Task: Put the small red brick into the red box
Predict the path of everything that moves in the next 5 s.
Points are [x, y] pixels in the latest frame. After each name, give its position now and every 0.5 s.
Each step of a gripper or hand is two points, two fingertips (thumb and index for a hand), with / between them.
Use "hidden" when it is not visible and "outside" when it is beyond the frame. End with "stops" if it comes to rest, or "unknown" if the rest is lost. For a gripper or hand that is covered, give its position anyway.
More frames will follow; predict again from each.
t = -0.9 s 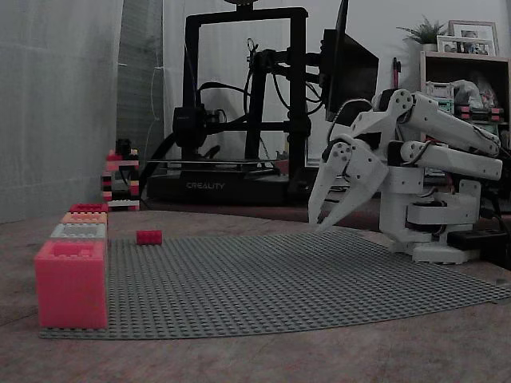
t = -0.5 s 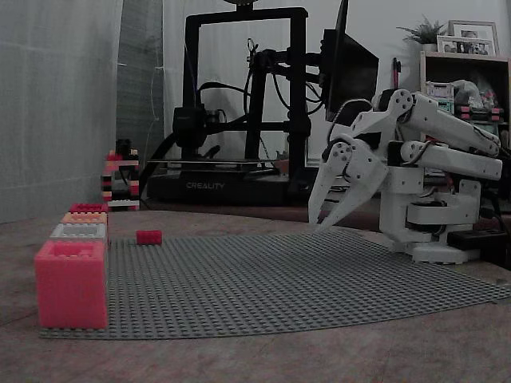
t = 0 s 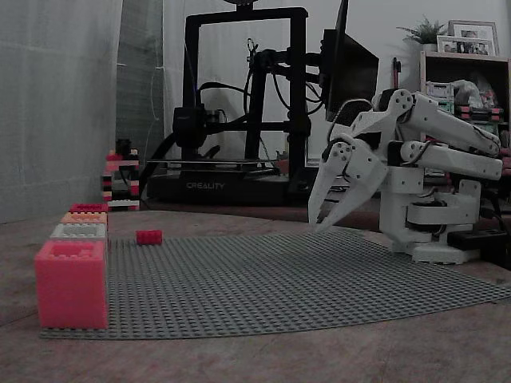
small red brick: [149, 237] [149, 237] [149, 237] [149, 237] [149, 237] [149, 237] [149, 237] [149, 237] [149, 237] [132, 214] [114, 190]
human hand on the left: outside [443, 142]/[436, 147] [428, 140]/[420, 146] [416, 142]/[409, 148] [411, 142]/[405, 149] [409, 147]/[402, 153] [409, 150]/[402, 156] [410, 153]/[403, 158] [410, 156]/[404, 160] outside outside
human hand on the right: [504, 163]/[501, 158] [496, 132]/[492, 125] [480, 123]/[474, 117] [467, 120]/[461, 116] [461, 122]/[455, 117] [457, 125]/[451, 120] [456, 127]/[449, 122] [455, 128]/[448, 124] stops
gripper: [315, 229]/[315, 229] [283, 197]/[283, 197] [205, 181]/[205, 181] [190, 212]/[190, 212] [166, 206]/[166, 206] [163, 219]/[162, 218] [158, 227]/[155, 222] [151, 232]/[149, 227] [149, 240]/[147, 236] [146, 237]/[145, 235] [114, 195]/[111, 192]

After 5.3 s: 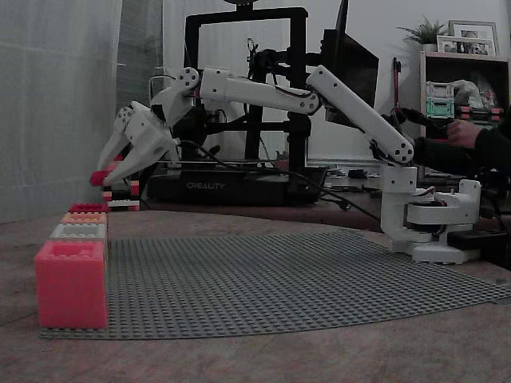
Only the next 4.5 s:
small red brick: [103, 176] [93, 191] [86, 205] hidden hidden hidden hidden hidden hidden hidden
human hand on the left: outside outside outside outside [419, 126]/[413, 131] [447, 148]/[442, 154] outside outside outside outside
human hand on the right: [454, 130]/[447, 126] [452, 132]/[445, 128] [452, 132]/[445, 128] [464, 123]/[457, 119] [479, 125]/[472, 121] [498, 144]/[492, 139] [507, 158]/[503, 153] outside outside [487, 189]/[480, 181]
gripper: [103, 183]/[100, 179] [93, 195]/[91, 192] [93, 201]/[86, 192] [93, 200]/[86, 190] [145, 148]/[140, 143] [274, 220]/[272, 218] [302, 231]/[302, 230] [314, 232]/[314, 232] stops

